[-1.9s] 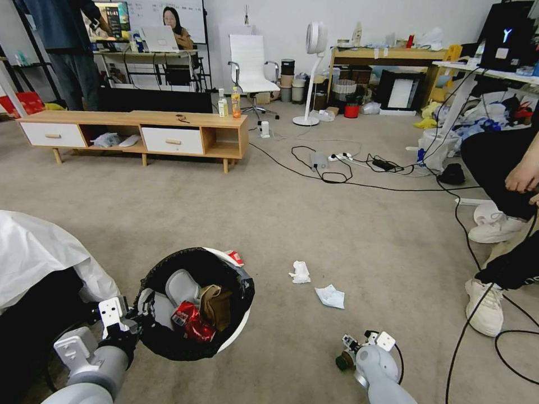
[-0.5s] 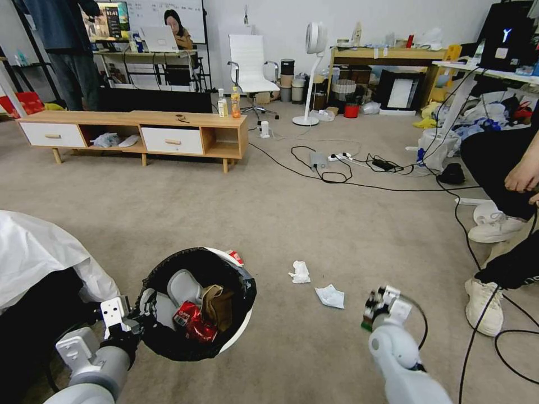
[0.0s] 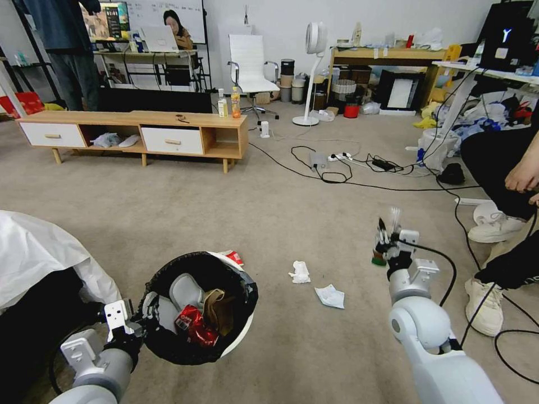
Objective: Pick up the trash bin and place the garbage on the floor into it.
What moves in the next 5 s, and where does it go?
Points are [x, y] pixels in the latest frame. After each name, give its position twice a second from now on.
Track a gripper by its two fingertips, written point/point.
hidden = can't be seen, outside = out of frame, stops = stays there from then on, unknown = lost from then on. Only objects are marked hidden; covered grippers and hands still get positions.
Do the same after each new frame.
white trash bin with black liner: [198, 308] [206, 312] [227, 316] [241, 321] [244, 323] [244, 324] [241, 323] [238, 321] [227, 309] [220, 299] [220, 298]
clear plastic bottle with green cap: [387, 237] [333, 203] [286, 247] [251, 281] [243, 304] [247, 328] [248, 337] [248, 343] [242, 334] [237, 325] [238, 325]
robot's left gripper: [155, 300]/[157, 299] [163, 303]/[165, 302] [186, 301]/[189, 301] [204, 304]/[207, 304] [207, 304]/[209, 304] [204, 304]/[206, 304] [200, 304]/[202, 304] [196, 304]/[198, 304] [186, 295]/[188, 294] [175, 284]/[177, 284] [177, 285]/[180, 284]
robot's right gripper: [390, 215]/[378, 214] [321, 193]/[310, 198] [269, 235]/[260, 246] [241, 273]/[233, 284] [233, 287]/[225, 298] [249, 277]/[226, 300] [266, 261]/[236, 282] [289, 193]/[254, 225] [371, 186]/[331, 197] [386, 255]/[349, 258] [390, 272]/[352, 273]

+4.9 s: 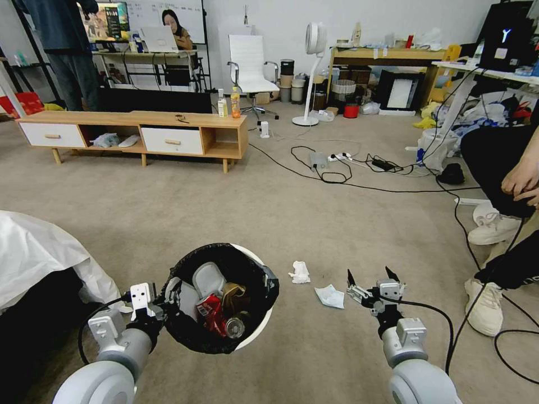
light blue face mask: [330, 296] [329, 300] [341, 338] [345, 353] stops
crumpled white tissue: [300, 273] [299, 275] [306, 306] [309, 318] stops
robot's right gripper: [388, 272]/[350, 273] [395, 274]/[356, 274] [396, 273]/[357, 273] [396, 282]/[358, 284] [388, 325]/[353, 321] [366, 342]/[334, 337] [357, 348]/[327, 342] [358, 347]/[329, 342] [365, 353]/[336, 347] [366, 359]/[337, 353] [360, 356]/[340, 353]

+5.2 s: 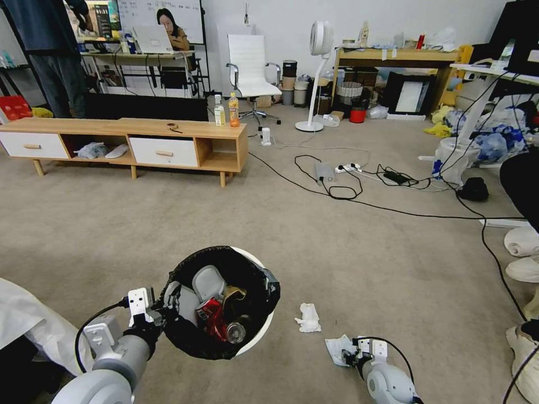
light blue face mask: [342, 351] [342, 348] [356, 329] [391, 279] [383, 220] [314, 218] [261, 250] [234, 278] [225, 292] [226, 298] [232, 299]
robot's left gripper: [176, 289]/[178, 288] [176, 289]/[178, 288] [175, 287]/[177, 287] [176, 286]/[178, 285] [177, 287]/[180, 287] [176, 288]/[178, 287] [178, 289]/[180, 289] [184, 294]/[186, 294] stops
robot's right gripper: [357, 355]/[343, 353] [352, 351]/[352, 351] [364, 333]/[364, 333] [400, 283]/[400, 283] [395, 224]/[395, 224] [334, 211]/[333, 211] [279, 248]/[279, 248] [255, 274]/[255, 275] [237, 291]/[237, 291] [247, 287]/[237, 299] [260, 283]/[239, 311]

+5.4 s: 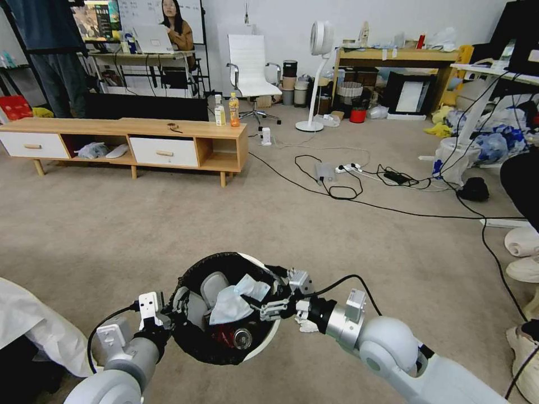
light blue face mask: [237, 300] [231, 299] [214, 306] [217, 314] [221, 323] [220, 322] [219, 321] stops
robot's right gripper: [268, 268]/[243, 297] [263, 277]/[236, 296] [251, 292]/[219, 303] [254, 292]/[223, 302] [260, 295]/[226, 295] [267, 276]/[233, 279] [308, 194]/[272, 199] [366, 201]/[331, 203] [386, 246]/[353, 247] [389, 298]/[356, 299] [371, 319]/[341, 322]

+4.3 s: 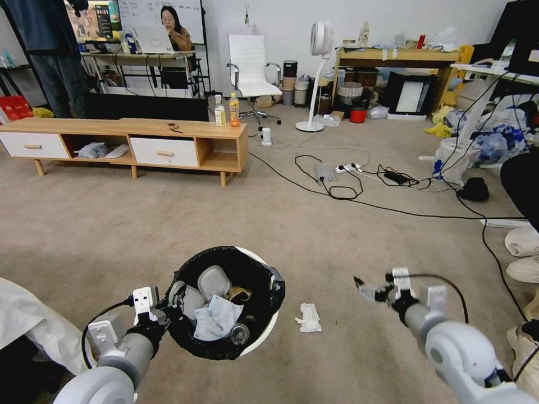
white trash bin with black liner: [226, 303] [226, 303] [226, 302] [226, 302] [226, 303] [223, 290] [221, 280] [219, 270] [218, 268] [217, 272] [217, 274]
clear plastic bottle with green cap: [243, 331] [243, 331] [243, 331] [243, 331] [243, 332] [243, 317] [241, 307] [240, 298] [239, 296] [238, 299] [237, 301]
light blue face mask: [217, 318] [217, 318] [217, 318] [217, 318] [217, 319] [216, 306] [215, 297] [213, 287] [212, 286] [211, 289] [211, 291]
robot's left gripper: [181, 288]/[184, 288] [182, 289]/[184, 288] [182, 288]/[184, 288] [181, 289]/[184, 289] [181, 289]/[184, 289] [179, 276]/[181, 275] [172, 255]/[174, 255] [173, 255]/[176, 254] [175, 257]/[177, 257] [172, 262]/[174, 261] [173, 264]/[175, 263]
robot's right gripper: [388, 280]/[356, 282] [382, 311]/[351, 313] [359, 322]/[330, 325] [345, 317]/[318, 319] [336, 325]/[310, 327] [335, 327]/[309, 331] [336, 328]/[310, 331] [336, 325]/[310, 329] [334, 323]/[309, 327] [327, 318]/[303, 322] [322, 321]/[301, 325]

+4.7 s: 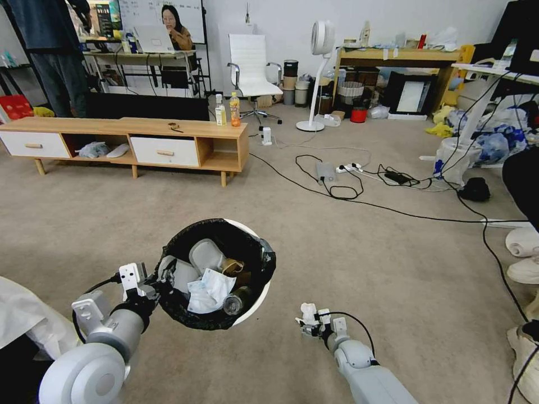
light blue face mask: [211, 290] [211, 292] [212, 294] [213, 295] [213, 297] [213, 298] [213, 299] stops
crumpled white tissue: [309, 318] [310, 318] [310, 319] [311, 319] [315, 263] [320, 207] [286, 212] [243, 233] [231, 243] [239, 249] [240, 265]
robot's left gripper: [172, 263]/[174, 262] [173, 265]/[175, 264] [174, 266]/[176, 266] [175, 268]/[178, 267] [175, 268]/[177, 267] [175, 269]/[177, 268] stops
robot's right gripper: [325, 318]/[300, 323] [319, 322]/[303, 326] [311, 324]/[309, 325] [314, 324]/[314, 324] [338, 279]/[337, 279] [338, 209]/[338, 209] [278, 215]/[278, 215] [239, 240]/[239, 240] [231, 255]/[230, 255] [257, 252]/[249, 258] [266, 258]/[241, 272]

